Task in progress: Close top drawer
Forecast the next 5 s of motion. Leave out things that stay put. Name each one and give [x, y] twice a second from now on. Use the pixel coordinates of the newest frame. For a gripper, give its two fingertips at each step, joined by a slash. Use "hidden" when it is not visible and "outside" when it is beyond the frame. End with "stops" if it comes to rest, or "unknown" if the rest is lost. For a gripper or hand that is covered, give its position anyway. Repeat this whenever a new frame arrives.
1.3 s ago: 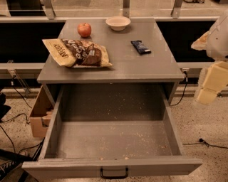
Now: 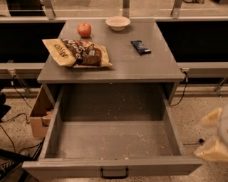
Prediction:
gray drawer with black handle: [113, 133] [113, 133] [113, 133] [113, 133] [113, 133] [113, 133] [114, 126] [113, 120] [113, 115] [112, 109] [112, 106]
robot gripper with yellow fingers: [201, 123]/[195, 153] outside outside outside outside outside [138, 181]/[140, 181] [132, 169]/[133, 172] [127, 158]/[128, 161] [127, 147]/[128, 150] [126, 138]/[128, 141]

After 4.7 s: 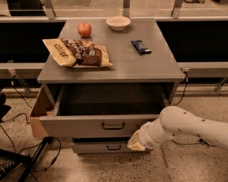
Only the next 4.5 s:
gray drawer with black handle: [112, 107] [112, 105] [112, 100] [112, 97] [112, 95] stops
robot gripper with yellow fingers: [128, 144]/[129, 147] [126, 134]/[127, 137] [125, 124]/[126, 127] [127, 120]/[128, 122] [129, 115]/[130, 118] [133, 123]/[134, 126] [140, 127]/[142, 130] [154, 125]/[157, 128] [180, 121]/[183, 124] [199, 125]/[203, 129]

